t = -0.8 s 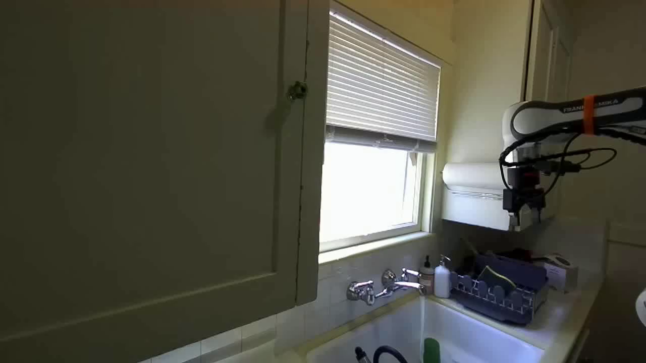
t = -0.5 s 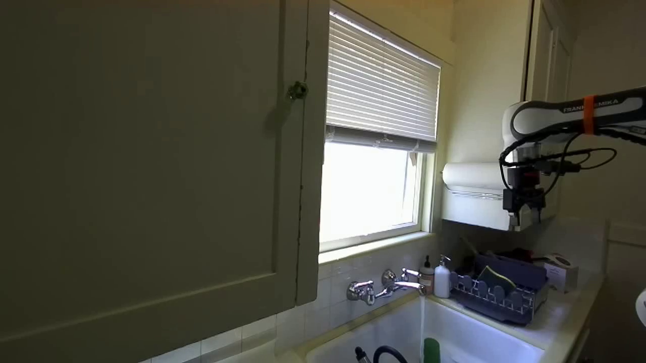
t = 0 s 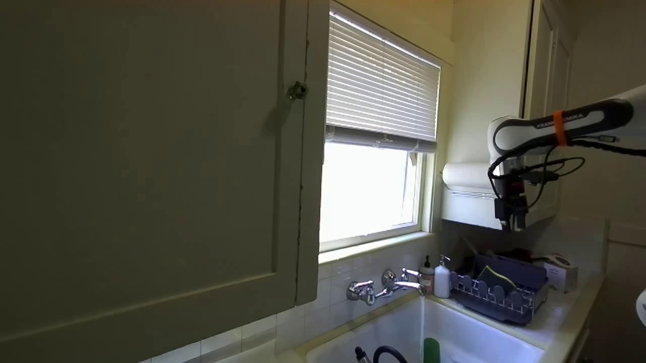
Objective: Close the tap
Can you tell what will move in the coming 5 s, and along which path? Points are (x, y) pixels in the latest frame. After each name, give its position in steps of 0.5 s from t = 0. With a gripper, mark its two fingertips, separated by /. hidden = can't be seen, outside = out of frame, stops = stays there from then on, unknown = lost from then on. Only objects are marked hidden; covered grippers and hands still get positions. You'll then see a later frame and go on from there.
gripper: (522, 228)/(509, 233) (480, 234)/(465, 240) (465, 244)/(448, 250) (452, 245)/(439, 252) (446, 258)/(435, 264) (440, 257)/(429, 263) (425, 263)/(415, 268) (427, 273)/(417, 277) (431, 273)/(418, 277) stops

